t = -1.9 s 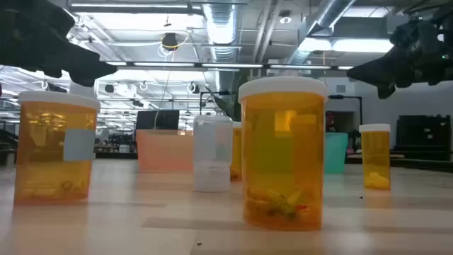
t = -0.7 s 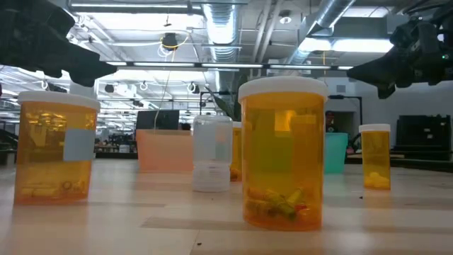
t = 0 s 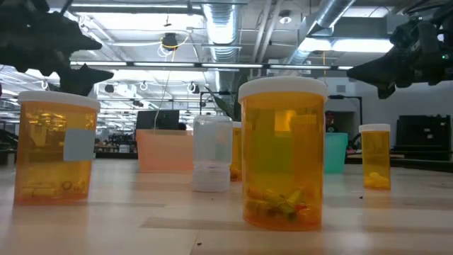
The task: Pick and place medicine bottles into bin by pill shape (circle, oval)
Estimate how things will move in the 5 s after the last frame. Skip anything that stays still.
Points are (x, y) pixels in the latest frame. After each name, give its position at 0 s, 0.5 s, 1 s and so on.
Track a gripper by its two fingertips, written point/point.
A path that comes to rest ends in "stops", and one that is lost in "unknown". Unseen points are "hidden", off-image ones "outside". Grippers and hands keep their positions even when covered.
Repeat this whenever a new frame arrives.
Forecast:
robot's left gripper: (113, 77)/(103, 50) (119, 85)/(119, 61) (125, 46)/(120, 18) outside (113, 3)/outside (95, 56)/outside (111, 84)/(27, 18) (107, 107)/(13, 63) (111, 110)/(10, 73) (101, 120)/outside (86, 118)/(19, 102)
robot's right gripper: (349, 76)/(349, 77) (348, 78)/(347, 78) (349, 60)/(348, 63) (349, 58)/(348, 60) (348, 62)/(348, 67) (349, 64)/(348, 74) stops

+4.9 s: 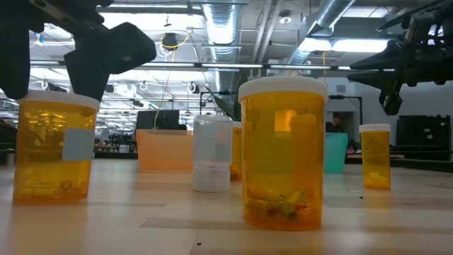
amber pill bottle with gray label: (56, 147) (77, 131) (148, 78) (207, 111) (213, 156) (207, 159) (207, 159) (206, 159) (207, 159) (200, 154) (195, 157)
robot's left gripper: (86, 116)/(18, 100) (93, 118)/(37, 104) (158, 48)/(144, 26) (204, 58)/(208, 51) (183, 71)/(180, 60) (194, 102)/(187, 88) (195, 127)/(187, 118) (189, 157)/(183, 158) (191, 156)/(189, 156) (183, 145)/(185, 141) (191, 106)/(191, 98)

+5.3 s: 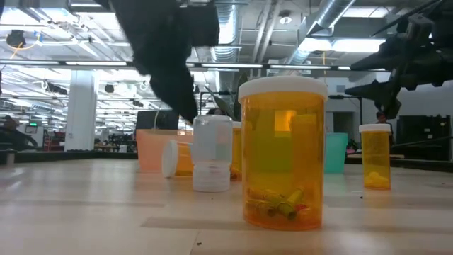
amber pill bottle with gray label: (193, 159) (192, 159) (193, 159) (193, 159) (193, 159) (193, 159) (195, 159) (204, 158) (252, 152) stops
robot's left gripper: (195, 130)/(193, 120) (182, 149)/(183, 153) (163, 173)/(167, 180) (171, 173)/(184, 183) (163, 163)/(184, 173) (163, 165)/(185, 173) (167, 165)/(181, 171) (167, 168)/(179, 173) (134, 127)/(136, 136) (143, 98)/(148, 104) (149, 74)/(161, 75)
robot's right gripper: (350, 66)/(346, 91) (351, 62)/(346, 89) (351, 61)/(346, 89) (350, 60)/(346, 88) (350, 60)/(346, 89) (350, 60)/(347, 89) (350, 60)/(347, 89) (350, 60)/(347, 89) (350, 61)/(347, 89) (349, 54)/(345, 83) (322, 30)/(308, 49)

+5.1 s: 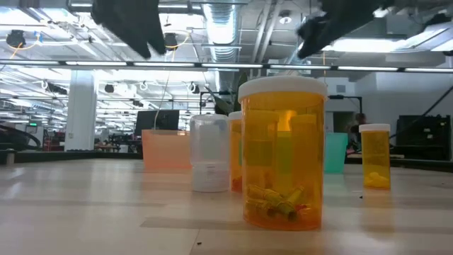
small amber pill bottle: hidden hidden hidden hidden hidden (228, 40) hidden hidden hidden (218, 7) (218, 6)
robot's left gripper: (150, 58)/(164, 55) (146, 36)/(160, 27) (142, 37)/(156, 30) (142, 38)/(156, 30) (142, 38)/(156, 31) (143, 31)/(158, 22) outside outside (208, 5)/outside (211, 8)/outside (215, 9)/outside
robot's right gripper: (316, 41)/(296, 56) (280, 87)/(245, 89) (280, 160)/(241, 152) (267, 166)/(234, 157) (261, 172)/(240, 167) (229, 58)/(220, 63) outside outside (218, 4)/(217, 13) stops

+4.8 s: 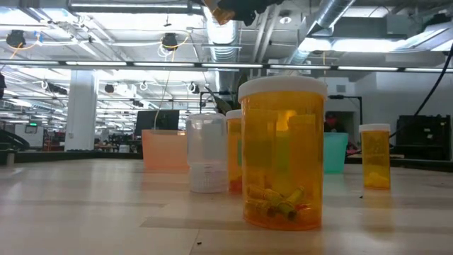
small amber pill bottle: (218, 6) (218, 6) (218, 6) (211, 17) (192, 44) (173, 71) (163, 107) (163, 121) (162, 137) hidden hidden
robot's left gripper: (214, 9)/outside (215, 7)/outside (216, 5)/outside (214, 0)/outside (196, 14)/(197, 8) (173, 73)/(175, 68) (162, 107)/(163, 103) (162, 119)/(162, 118) (163, 130)/(163, 130) (161, 141)/(161, 142) (163, 141)/(162, 142)
robot's right gripper: (218, 3)/(216, 13) (218, 3)/(216, 13) (218, 3)/(216, 13) (220, 3)/(218, 17) outside/(262, 7) outside outside stops

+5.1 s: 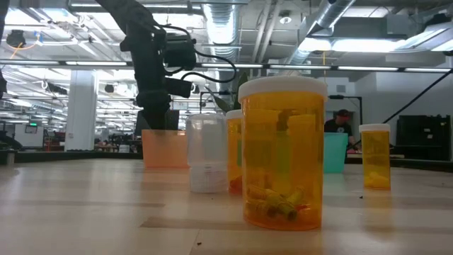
robot's left gripper: (163, 141)/(162, 142) (164, 140)/(163, 139) (181, 114)/(184, 111) (202, 52)/(202, 30) (201, 29)/outside (249, 50)/(252, 12) (267, 90)/(267, 55) (255, 100)/(248, 80) (260, 105)/(268, 79) (252, 129)/(262, 113) (251, 133)/(256, 124)
robot's right gripper: outside outside outside/(304, 1) outside outside outside stops

